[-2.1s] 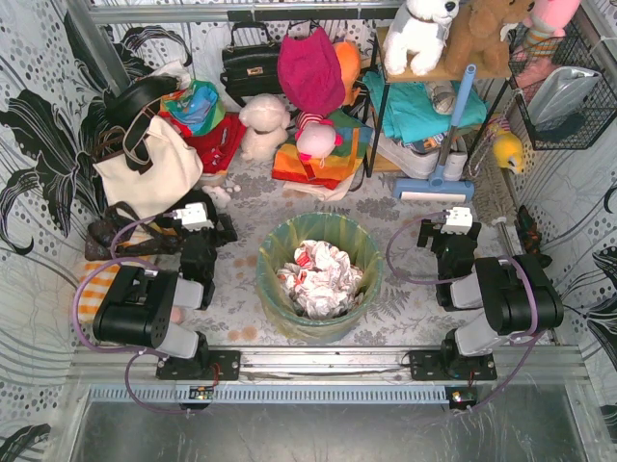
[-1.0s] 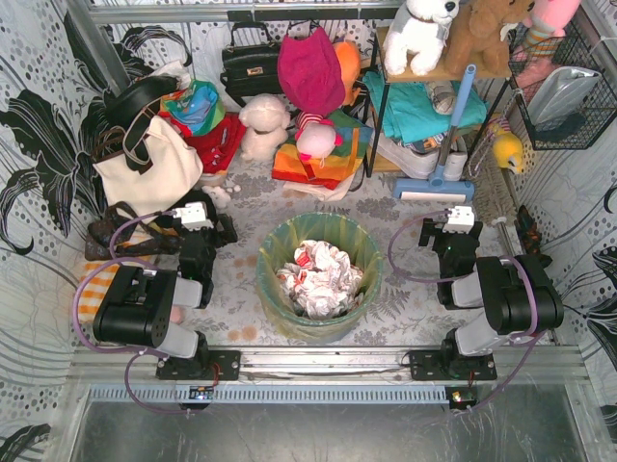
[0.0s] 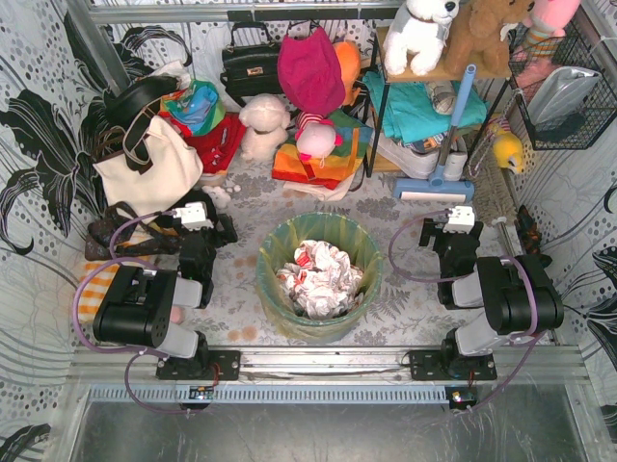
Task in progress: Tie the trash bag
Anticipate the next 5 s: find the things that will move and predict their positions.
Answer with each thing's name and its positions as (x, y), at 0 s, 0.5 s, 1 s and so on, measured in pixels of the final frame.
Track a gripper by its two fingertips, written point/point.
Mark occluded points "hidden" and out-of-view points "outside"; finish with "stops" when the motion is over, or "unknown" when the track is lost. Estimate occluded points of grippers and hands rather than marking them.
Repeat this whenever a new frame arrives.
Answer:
yellow trash bag with crumpled paper: (319, 277) (319, 277) (319, 277) (319, 277) (319, 277) (319, 277) (319, 277) (319, 277) (321, 271) (322, 247) (317, 230)
teal plastic bin: (319, 278) (319, 278) (319, 278) (319, 278) (319, 278) (319, 278) (319, 278) (319, 278) (321, 272) (322, 250) (318, 235)
robot's left gripper: (196, 219)/(227, 215) (180, 205)/(211, 195) (174, 190)/(205, 175) (187, 192)/(220, 179) (251, 244)/(285, 239) (243, 260)/(276, 254) (249, 274)/(271, 270) (260, 278)/(269, 277) (268, 264)/(268, 264) (267, 227)/(268, 227) (266, 210)/(266, 210)
robot's right gripper: (429, 222)/(462, 224) (439, 205)/(472, 211) (448, 184)/(484, 193) (437, 177)/(466, 185) (410, 209)/(432, 214) (372, 221)/(395, 219) (362, 236)/(382, 232) (363, 247)/(371, 246) (367, 243)/(368, 243) (370, 225)/(370, 225) (364, 208)/(364, 208)

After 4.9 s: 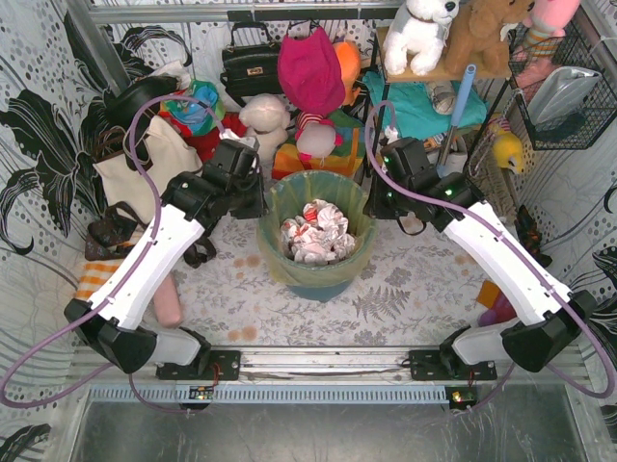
robot's left gripper: (265, 210)/(266, 210) (255, 212)/(279, 210) (213, 204)/(240, 196) (224, 272)/(245, 262) (252, 281)/(271, 273) (262, 275)/(276, 270) (267, 274)/(273, 272) (269, 267)/(269, 267) (268, 270)/(268, 270) stops
robot's right gripper: (365, 210)/(365, 210) (356, 207)/(368, 208) (377, 182)/(400, 184) (406, 213)/(429, 216) (406, 221)/(429, 225) (407, 224)/(430, 227) (396, 242)/(418, 246) (373, 266)/(389, 272) (361, 263)/(371, 269) (357, 263)/(360, 266) (368, 260)/(368, 260)

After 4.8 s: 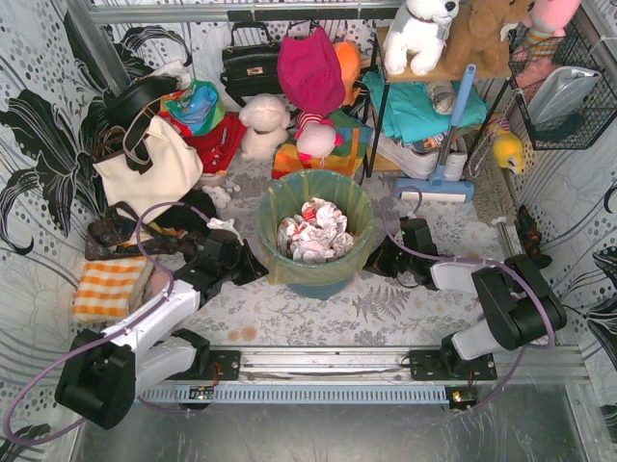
teal plastic bin: (316, 233) (319, 237) (321, 239) (321, 239) (321, 239) (321, 239) (321, 239) (320, 243) stops
robot's left gripper: (268, 271)/(268, 271) (263, 269)/(263, 269) (263, 268)/(263, 268) (263, 268)/(263, 268) (263, 268)/(263, 268) (256, 265)/(256, 265) (250, 242)/(250, 242) (243, 235)/(243, 235) (241, 224)/(241, 224) (248, 218)/(248, 218) (250, 242)/(250, 242)
robot's right gripper: (359, 264)/(359, 264) (385, 262)/(385, 262) (383, 261)/(390, 264) (368, 266)/(378, 271) (365, 271)/(365, 271) (375, 258)/(375, 258) (384, 232)/(384, 232) (386, 226)/(386, 226) (381, 213)/(381, 213) (377, 203)/(377, 203) (383, 231)/(383, 231)

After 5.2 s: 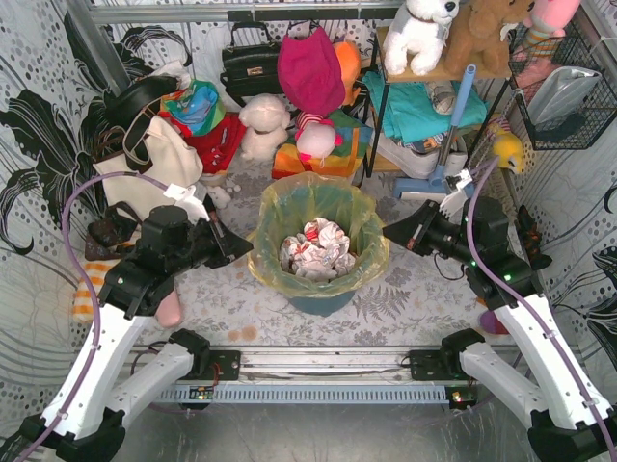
yellow trash bag with crumpled paper: (318, 235) (316, 237) (315, 238) (312, 239) (313, 236) (304, 227) (305, 228) (305, 237) (304, 236) (305, 225) (306, 230)
teal plastic bin: (318, 249) (317, 251) (316, 254) (315, 254) (313, 253) (303, 248) (307, 242) stops
robot's left gripper: (252, 246)/(252, 246) (262, 232)/(262, 232) (282, 230)/(282, 230) (301, 220)/(301, 220) (292, 194)/(292, 194) (271, 182)/(271, 182) (287, 222)/(287, 222) (298, 250)/(298, 250) (294, 197)/(294, 197) (279, 181)/(279, 181) (292, 215)/(292, 215)
robot's right gripper: (380, 230)/(380, 230) (368, 207)/(368, 207) (318, 225)/(318, 225) (302, 220)/(302, 220) (318, 201)/(318, 201) (327, 186)/(327, 186) (319, 222)/(319, 222) (314, 238)/(314, 238) (314, 195)/(314, 195) (318, 184)/(318, 184) (314, 214)/(314, 214)

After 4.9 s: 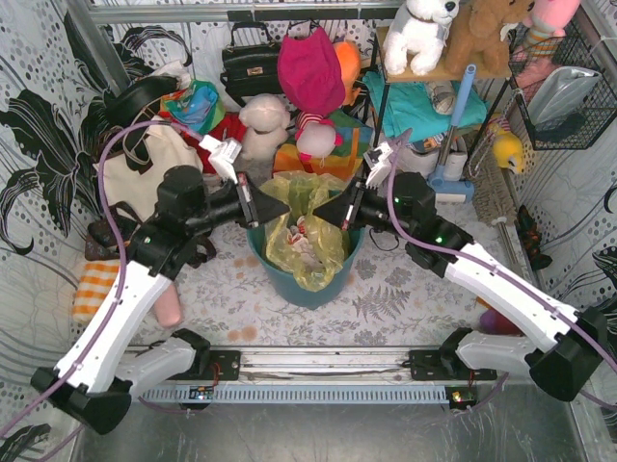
yellow trash bag with crumpled paper: (306, 228) (306, 239) (306, 249) (308, 245) (304, 239) (303, 245) (303, 245) (310, 241) (313, 249) (310, 252) (306, 251)
robot's left gripper: (289, 207)/(289, 207) (293, 257)/(293, 257) (288, 270)/(288, 270) (285, 251)/(285, 251) (289, 234)/(289, 234) (289, 275)/(289, 275) (282, 252)/(282, 252) (291, 226)/(291, 226) (288, 267)/(288, 267) (287, 269)/(287, 269) (288, 256)/(288, 256)
robot's right gripper: (314, 210)/(314, 210) (319, 250)/(319, 250) (314, 246)/(314, 246) (309, 206)/(309, 206) (310, 192)/(310, 192) (322, 231)/(322, 231) (317, 200)/(317, 200) (318, 183)/(318, 183) (339, 229)/(339, 229) (340, 251)/(340, 251) (277, 256)/(277, 256)

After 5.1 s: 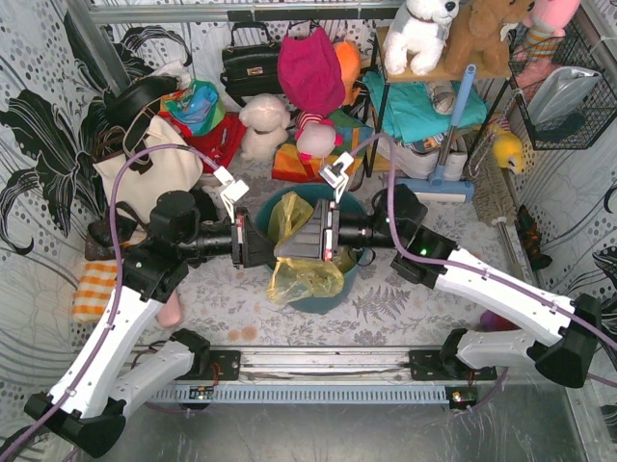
yellow trash bag with crumpled paper: (306, 251) (305, 250) (315, 232) (313, 229) (312, 230) (312, 229) (313, 223) (305, 213) (294, 224) (297, 225) (298, 218)
teal plastic bin: (312, 247) (312, 247) (311, 247) (311, 247) (311, 247) (311, 247) (311, 247) (309, 247) (300, 248) stops
robot's left gripper: (288, 256)/(288, 256) (288, 254)/(288, 254) (277, 201)/(277, 201) (282, 139)/(282, 139) (260, 170)/(260, 170) (249, 181)/(257, 200) (277, 190)/(283, 205) (264, 112)/(271, 132) (275, 162)/(286, 171) (258, 149)/(260, 150) (177, 155)/(177, 155)
robot's right gripper: (274, 251)/(274, 251) (281, 209)/(281, 209) (322, 195)/(322, 195) (332, 145)/(332, 145) (348, 155)/(348, 155) (334, 191)/(344, 184) (320, 198)/(325, 193) (329, 130)/(330, 121) (314, 165)/(319, 160) (311, 149)/(311, 149) (391, 159)/(391, 159)

